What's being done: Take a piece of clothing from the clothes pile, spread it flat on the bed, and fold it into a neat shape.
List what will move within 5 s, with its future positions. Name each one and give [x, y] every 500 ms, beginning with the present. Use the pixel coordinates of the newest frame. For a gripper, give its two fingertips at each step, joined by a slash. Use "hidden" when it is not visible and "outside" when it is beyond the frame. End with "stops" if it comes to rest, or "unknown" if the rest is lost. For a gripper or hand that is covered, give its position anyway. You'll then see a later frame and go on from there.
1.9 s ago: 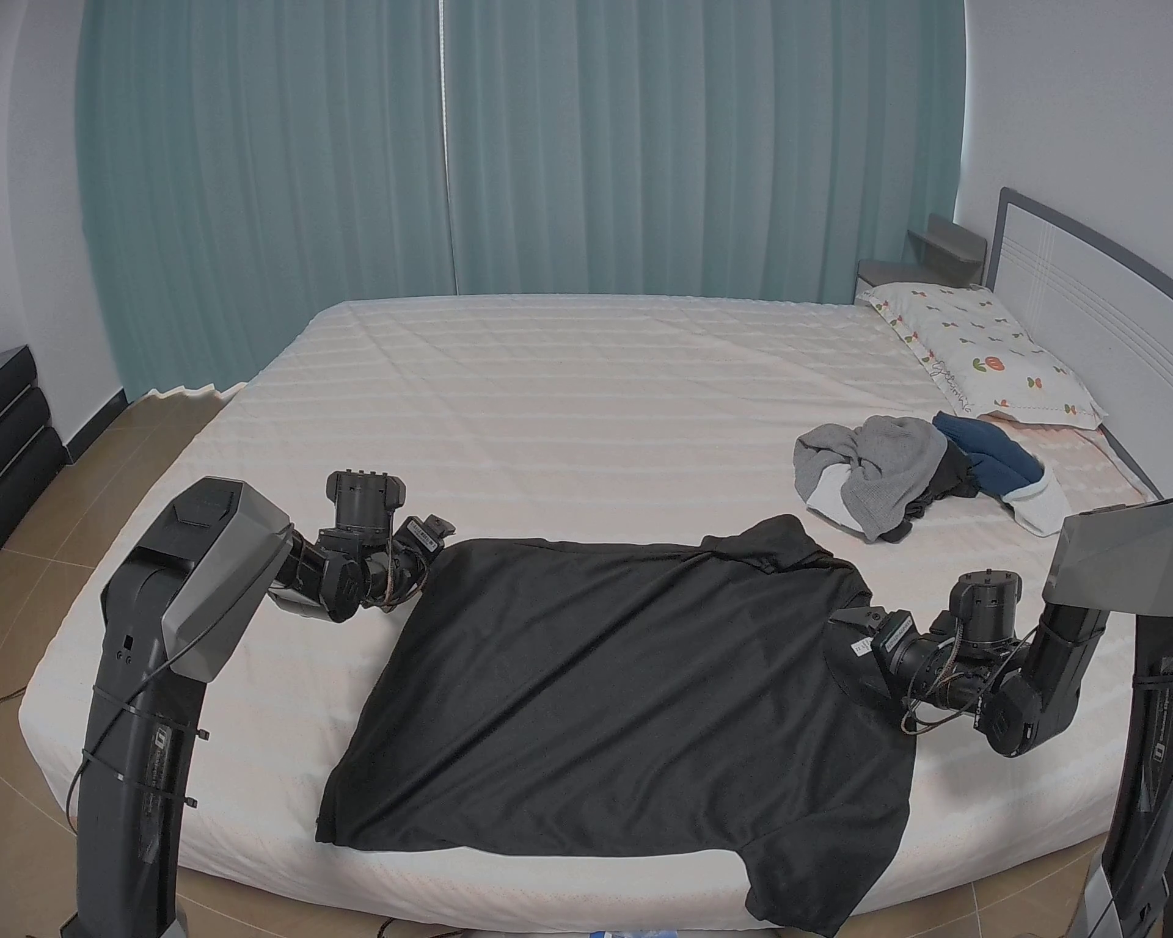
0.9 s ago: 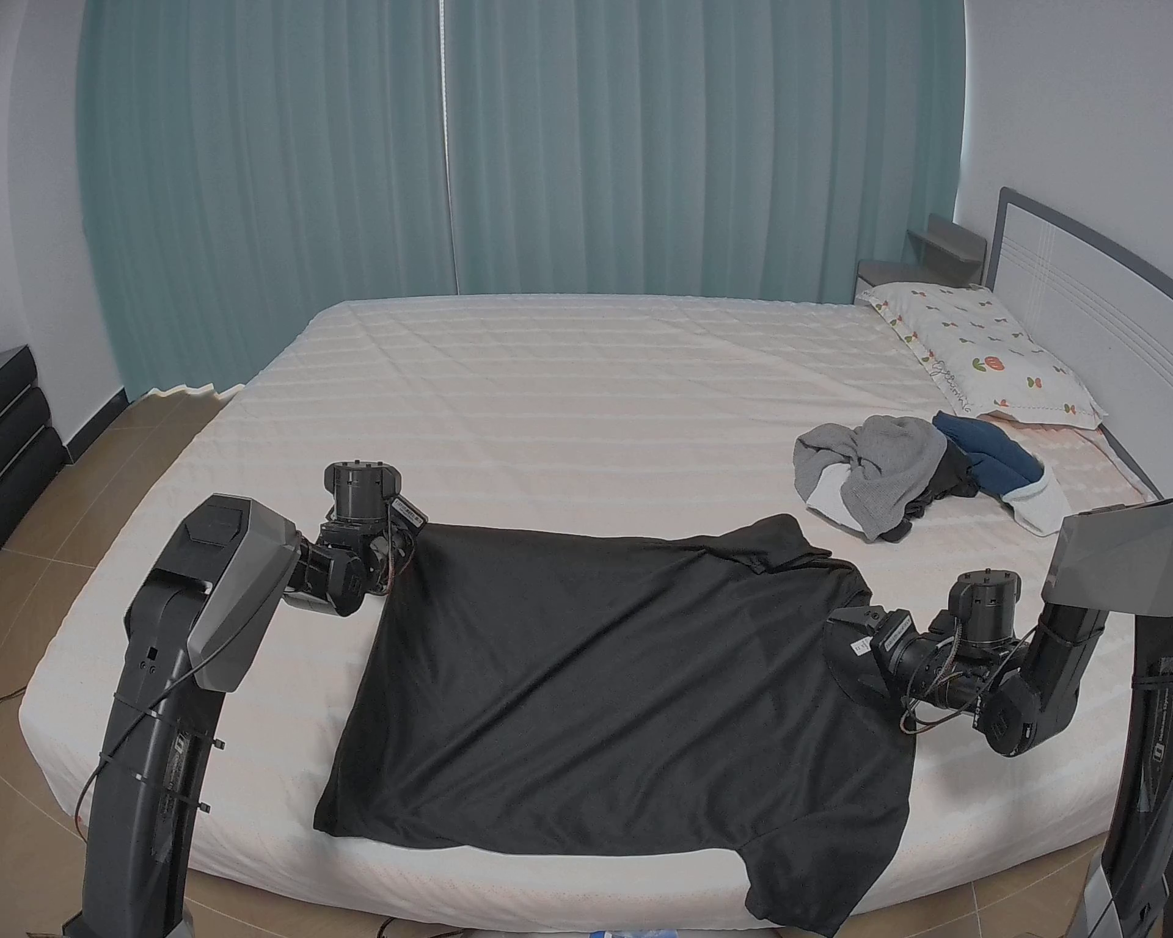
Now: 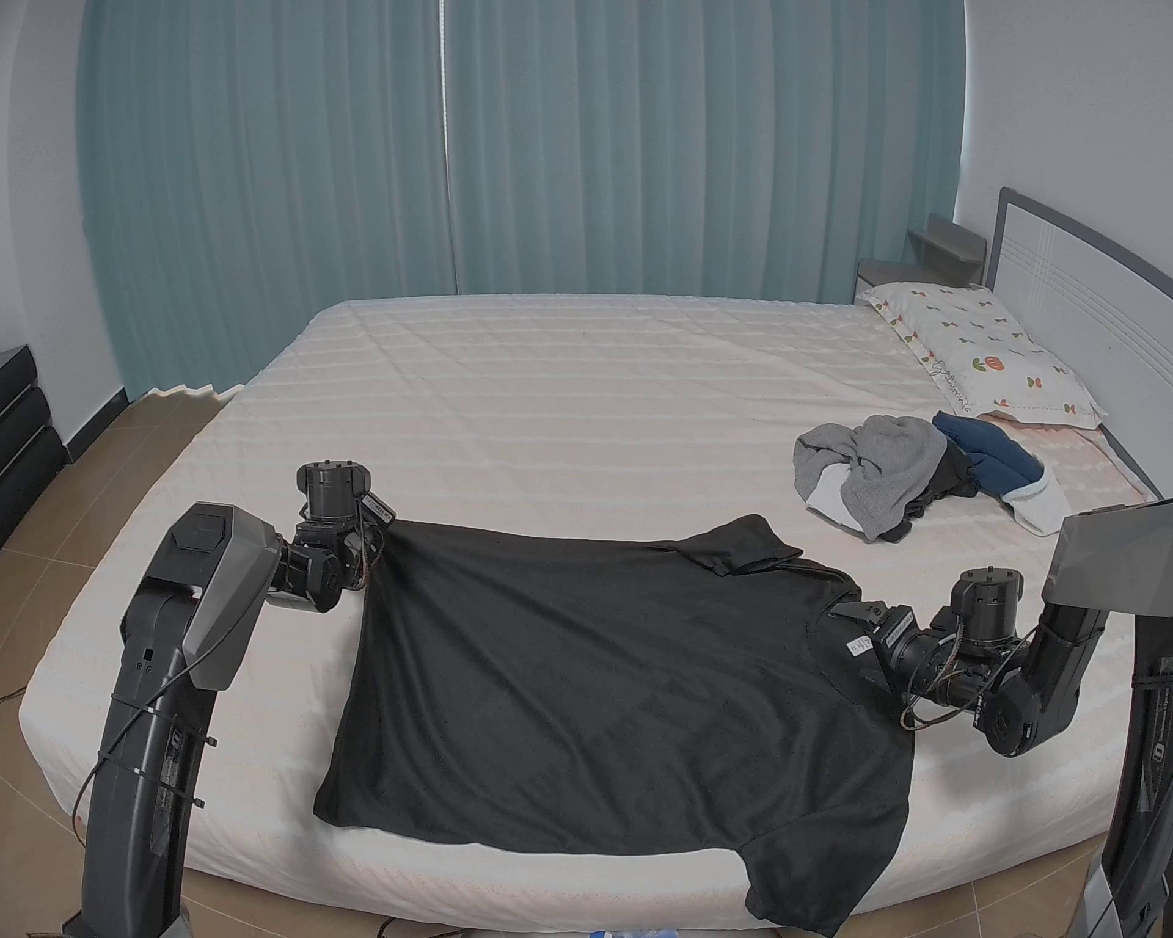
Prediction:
robot's left gripper: [366, 524]/[368, 521] [359, 528]/[363, 522] [348, 561]/[379, 502] [351, 560]/[372, 493] [350, 561]/[369, 491] [350, 559]/[369, 489] [352, 560]/[372, 490] [353, 561]/[373, 492] [353, 562]/[374, 493] [353, 564]/[374, 495] [353, 568]/[381, 503]
robot's right gripper: [837, 604]/[864, 664] [838, 602]/[864, 662] [830, 567]/[855, 628] [771, 503]/[809, 562] [713, 517]/[761, 565] [708, 483]/[750, 530] [739, 448]/[782, 485] [793, 479]/[835, 516] [797, 489]/[841, 524] [800, 521]/[820, 533] [824, 510]/[827, 512]

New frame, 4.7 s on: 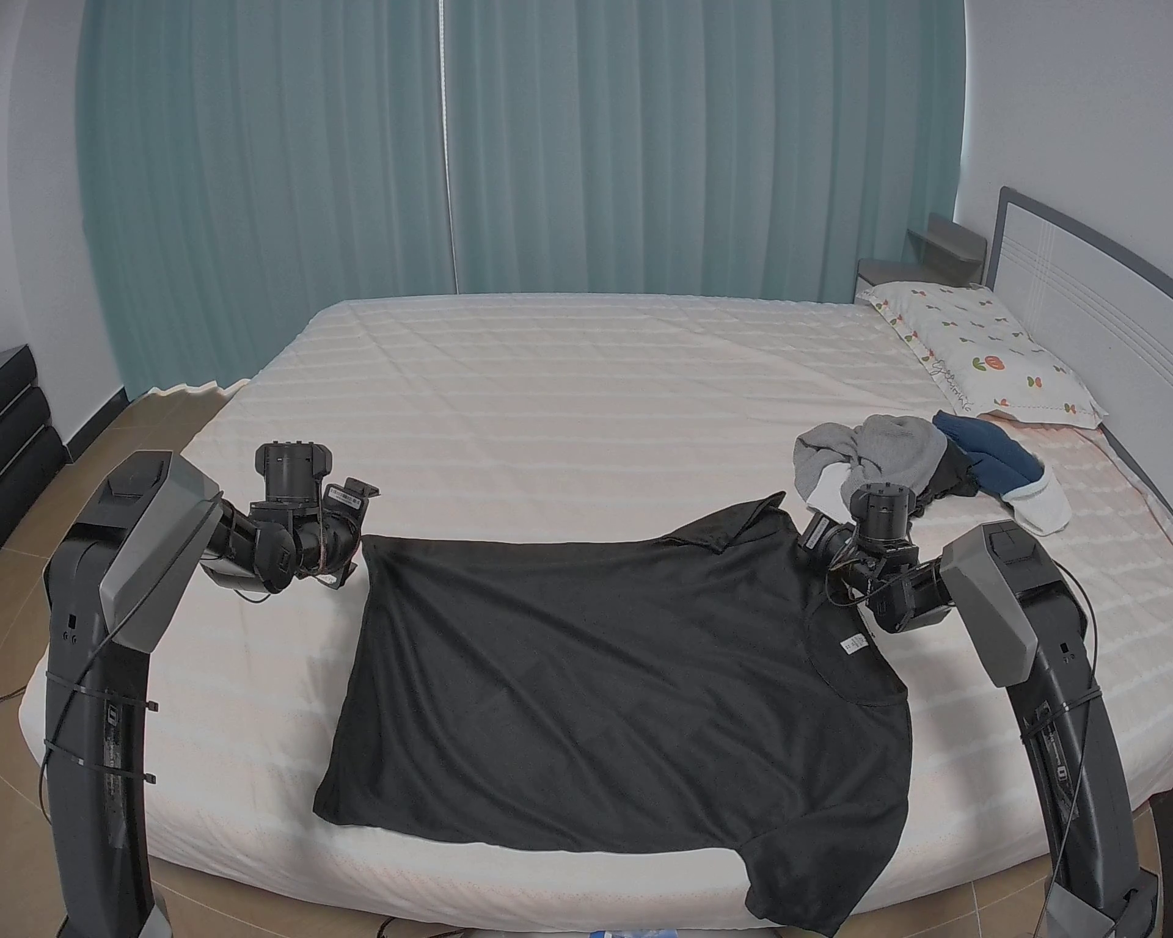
black T-shirt: [630, 698] [630, 698] [630, 698] [630, 698] [630, 698] [638, 693] [642, 689] [642, 689] [642, 671] [643, 654] [643, 643]
robot's left gripper: [353, 564]/[375, 496] [356, 573]/[387, 511] [352, 570]/[387, 511] [353, 574]/[388, 517] [355, 575]/[390, 519] [356, 575]/[391, 519] [357, 582]/[394, 527] [351, 585]/[389, 528] [351, 601]/[392, 539] [333, 711]/[379, 648] [328, 760]/[384, 707]
robot's right gripper: [816, 522]/[818, 524] [822, 515]/[825, 517] [787, 518]/[834, 549] [783, 524]/[829, 554] [814, 534]/[817, 536] [836, 525]/[839, 527] [842, 516]/[844, 518] [827, 514]/[873, 547] [863, 556]/[911, 593] [887, 629]/[927, 673] [886, 664]/[920, 708]

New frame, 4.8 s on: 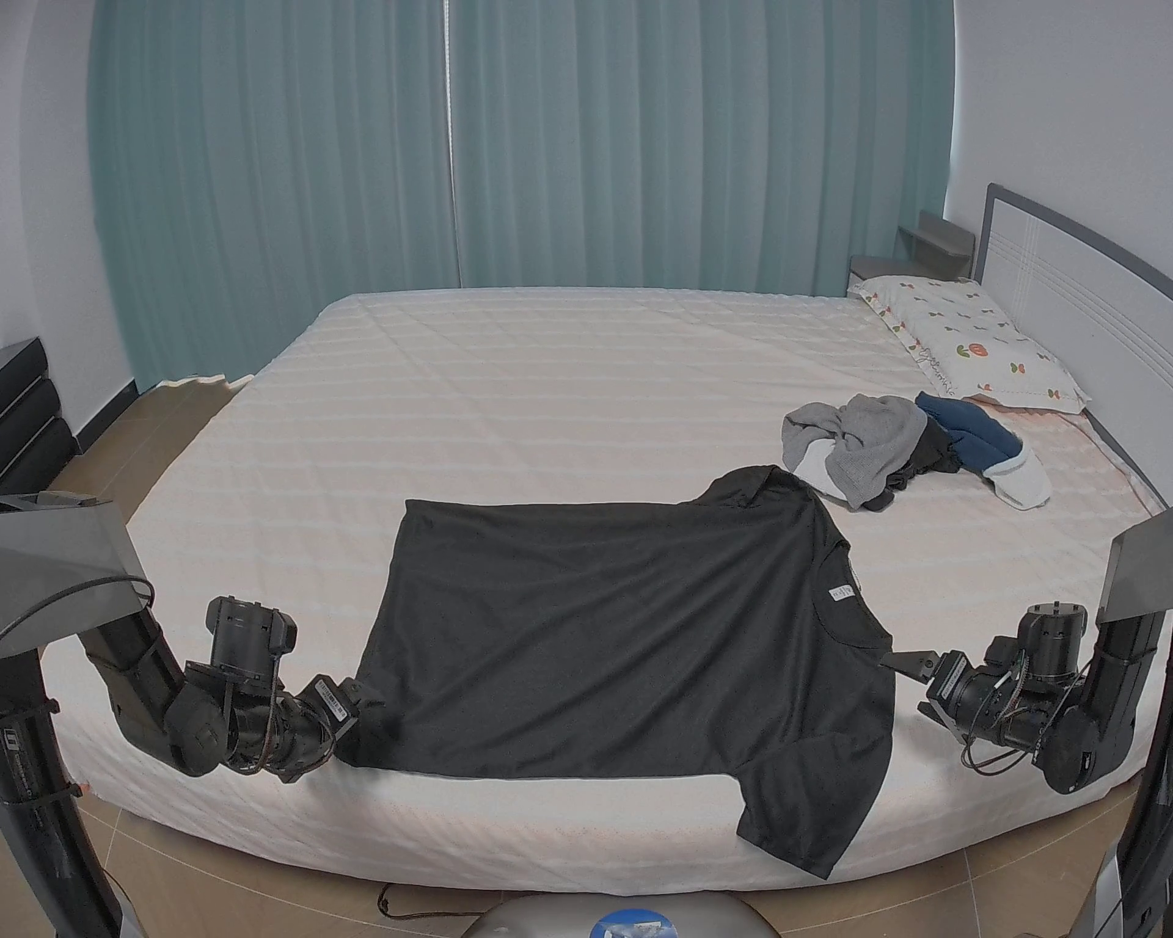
robot's left gripper: [325, 756]/[380, 702] [332, 751]/[378, 708] [345, 755]/[349, 752] [317, 750]/[321, 748] [302, 764]/[342, 741] [294, 768]/[358, 730] [298, 771]/[362, 732] [304, 773]/[367, 733] [309, 777]/[373, 736] [339, 769]/[398, 720] [375, 752]/[383, 747]
robot's right gripper: [888, 652]/[923, 697] [883, 675]/[918, 719] [877, 693]/[917, 729] [855, 725]/[901, 754] [848, 754]/[897, 779] [833, 761]/[887, 782] [876, 784]/[879, 785] [894, 791]/[897, 791] [914, 801]/[918, 801] [916, 795]/[919, 795] [917, 789]/[920, 789]

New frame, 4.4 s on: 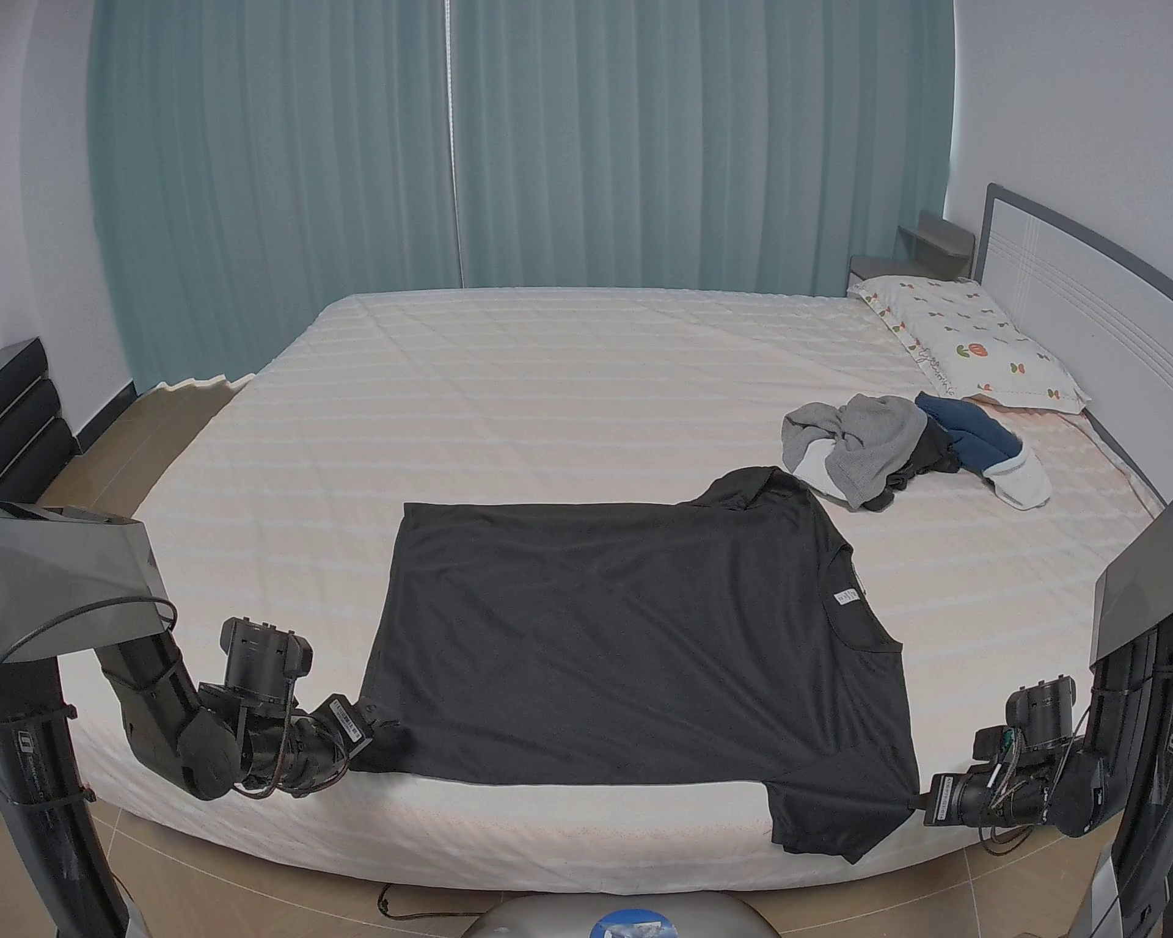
black T-shirt: [653, 647] [652, 647] [651, 648] [651, 649] [650, 656] [649, 664] [650, 676] [650, 690] [648, 680] [644, 661] [643, 652]
robot's left gripper: [336, 769]/[394, 720] [364, 755]/[391, 737] [363, 760]/[367, 757] [349, 769]/[353, 768] [335, 783]/[339, 782] [328, 797]/[333, 796] [322, 812]/[326, 811] [313, 837]/[318, 837] [310, 790]/[314, 789] [310, 732]/[314, 730] [315, 694]/[319, 692]
robot's right gripper: [916, 796]/[919, 796] [917, 789]/[920, 790] [919, 784]/[922, 784] [917, 791]/[920, 791] [918, 796]/[922, 796] [922, 807]/[925, 807] [928, 826]/[931, 825] [934, 832]/[938, 831] [942, 779]/[945, 779] [941, 721]/[944, 721] [940, 686]/[943, 686]

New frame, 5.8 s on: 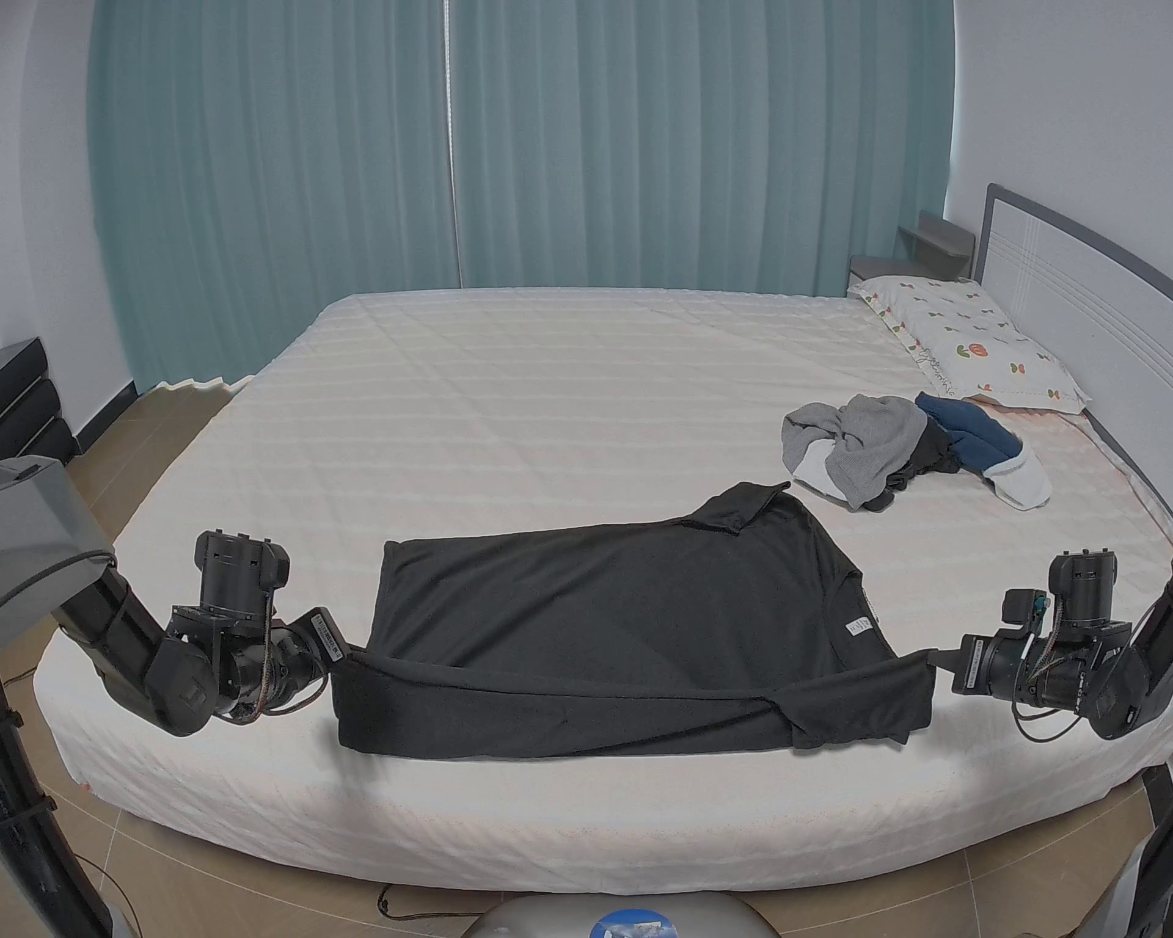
black T-shirt: [643, 641] [643, 638] [643, 635] [643, 634] [643, 634] [643, 634] [643, 634] [643, 634] [645, 661] stops
robot's left gripper: [328, 653]/[332, 651] [345, 637]/[348, 634] [324, 637]/[328, 634] [328, 629]/[332, 626] [352, 631]/[356, 628] [365, 638]/[368, 636] [331, 653]/[388, 605] [326, 661]/[370, 592] [336, 678]/[378, 610] [339, 678]/[393, 631] [353, 694]/[411, 661]
robot's right gripper: [935, 648]/[938, 649] [922, 634]/[925, 635] [923, 640]/[926, 641] [923, 633]/[926, 634] [903, 620]/[906, 621] [888, 631]/[891, 632] [870, 598]/[915, 632] [889, 595]/[917, 652] [887, 611]/[912, 667] [879, 625]/[905, 679] [870, 640]/[899, 690]

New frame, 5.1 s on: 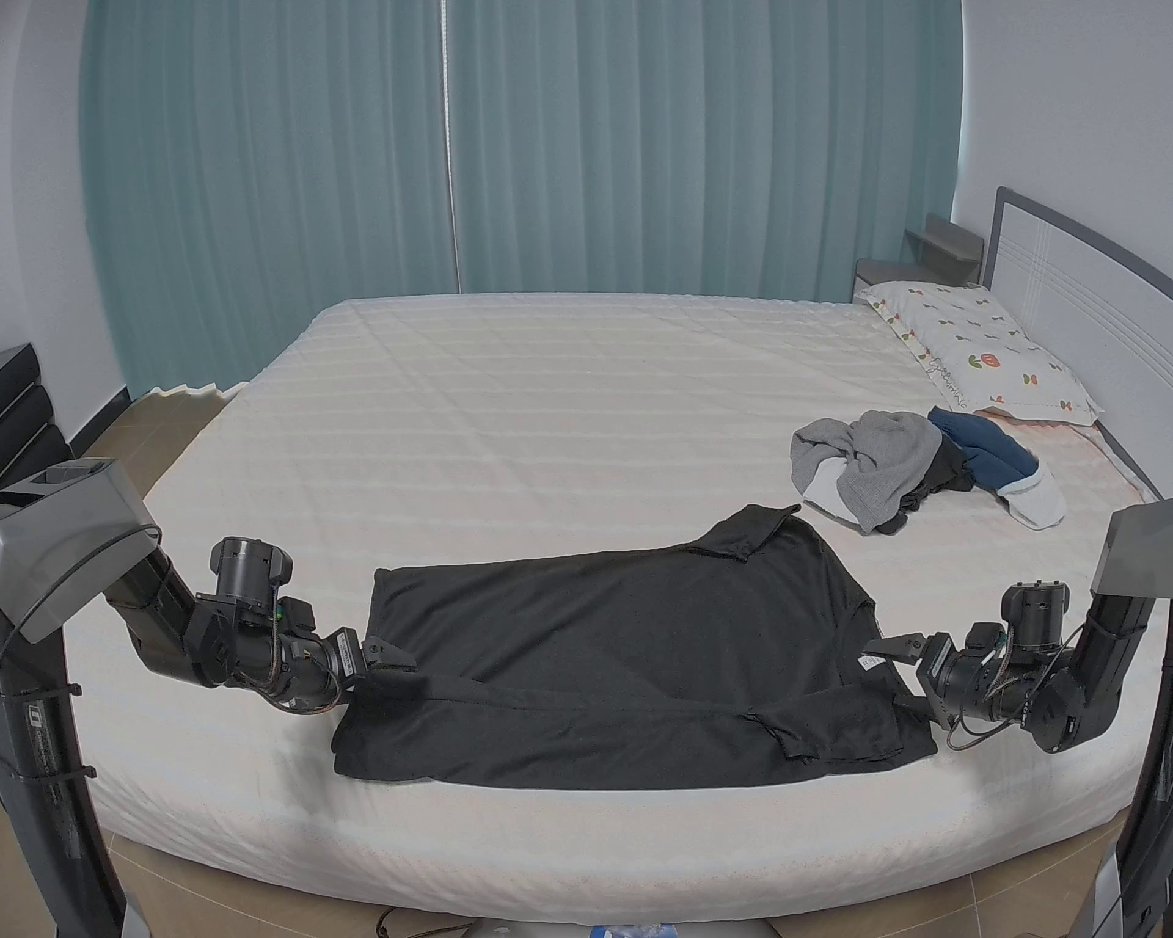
robot's left gripper: [355, 696]/[412, 665] [356, 693]/[414, 663] [373, 683]/[376, 681] [372, 672]/[375, 668] [369, 659]/[372, 655] [367, 661]/[370, 657] [366, 662]/[369, 658] [366, 663]/[369, 659] [366, 663]/[369, 659] [364, 663]/[367, 659] [353, 669]/[356, 666]
robot's right gripper: [869, 641]/[898, 691] [864, 645]/[894, 694] [864, 646]/[894, 695] [873, 633]/[901, 681] [875, 636]/[902, 679] [870, 639]/[902, 675] [860, 630]/[900, 652] [855, 656]/[895, 672] [863, 671]/[906, 680] [892, 677]/[894, 677] [912, 675]/[914, 676]

